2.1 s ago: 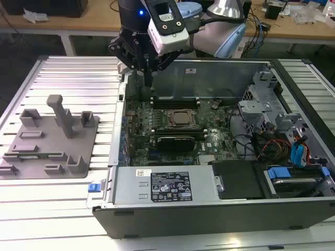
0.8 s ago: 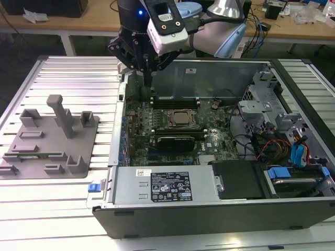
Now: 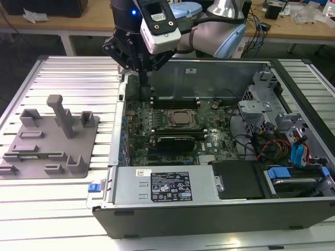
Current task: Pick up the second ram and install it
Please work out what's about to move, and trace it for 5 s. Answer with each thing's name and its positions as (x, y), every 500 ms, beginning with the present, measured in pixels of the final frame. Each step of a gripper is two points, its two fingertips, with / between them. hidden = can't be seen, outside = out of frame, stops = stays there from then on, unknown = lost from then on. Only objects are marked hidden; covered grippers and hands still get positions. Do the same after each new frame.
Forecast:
gripper: (141, 95)/(141, 95) (139, 95)/(139, 95) (134, 95)/(134, 95) (130, 94)/(130, 94) (127, 94)/(127, 94) (120, 94)/(120, 94) (115, 94)/(115, 94) (109, 95)/(109, 95) (102, 95)/(102, 95) (94, 95)/(94, 95) (88, 95)/(88, 95)

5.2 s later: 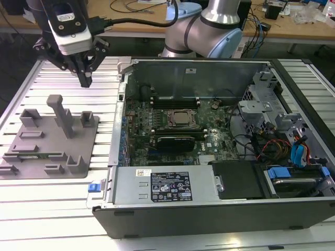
gripper: (85, 96)/(85, 96) (80, 97)/(80, 97) (75, 99)/(75, 99) (69, 101)/(69, 101) (64, 103)/(64, 103) (58, 105)/(58, 105) (50, 107)/(50, 107) (40, 110)/(40, 110) (32, 112)/(32, 112) (22, 115)/(22, 115) (13, 118)/(13, 118)

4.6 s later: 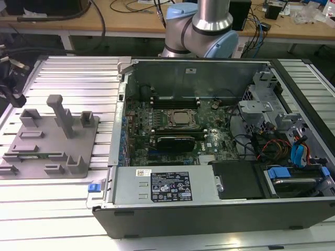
gripper: (20, 116)/(20, 116) (11, 119)/(11, 119) (8, 123)/(8, 123) (9, 132)/(9, 132) (10, 138)/(10, 138) (12, 141)/(12, 141) stops

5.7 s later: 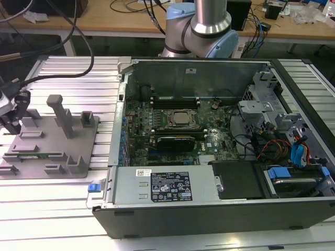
gripper: (13, 143)/(13, 143) (12, 143)/(12, 143) (11, 143)/(11, 143) (11, 144)/(11, 144) (10, 144)/(10, 144) (10, 145)/(10, 145) (9, 145)/(9, 145) (8, 146)/(8, 146) (9, 146)/(9, 146) (11, 148)/(11, 148) (13, 151)/(13, 151)

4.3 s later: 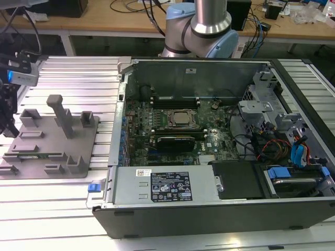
gripper: (9, 147)/(9, 147) (12, 151)/(12, 151) (15, 153)/(15, 153) (16, 155)/(16, 155) (16, 157)/(16, 157) (18, 159)/(18, 159) (20, 162)/(20, 162) stops

